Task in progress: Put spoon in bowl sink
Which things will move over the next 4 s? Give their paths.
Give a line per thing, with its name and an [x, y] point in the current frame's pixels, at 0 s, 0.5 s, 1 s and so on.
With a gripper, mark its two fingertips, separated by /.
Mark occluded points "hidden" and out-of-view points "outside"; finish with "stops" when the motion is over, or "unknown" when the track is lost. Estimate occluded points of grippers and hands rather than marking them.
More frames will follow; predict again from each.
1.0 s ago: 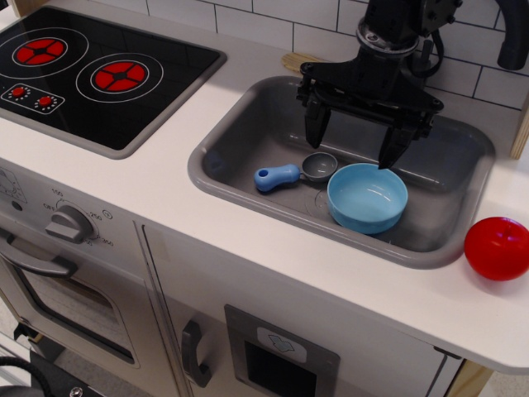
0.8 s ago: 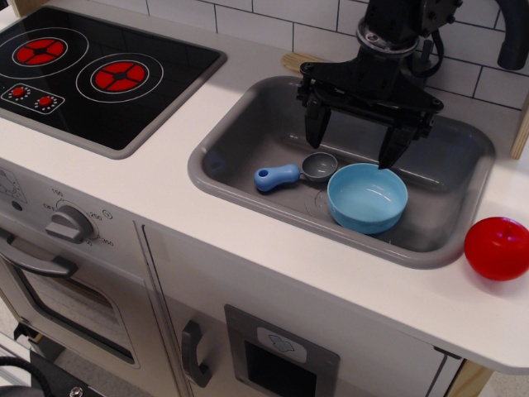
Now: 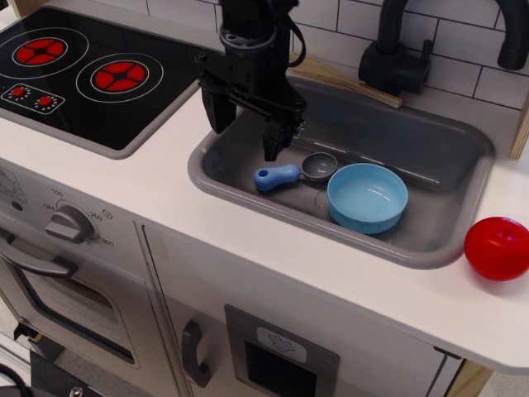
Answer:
gray spoon with blue handle: [296, 172] [296, 172] [296, 172] [296, 171] [294, 161] [296, 121] [322, 153] [346, 177] [365, 195]
black robot gripper: [219, 132]/[270, 160] [230, 141]/[274, 170] [246, 156]/[288, 185] [259, 174]/[296, 202] [264, 171]/[286, 187] [264, 136]/[291, 150] [288, 169]/[315, 184] [307, 189]/[339, 209] [308, 192]/[360, 227]

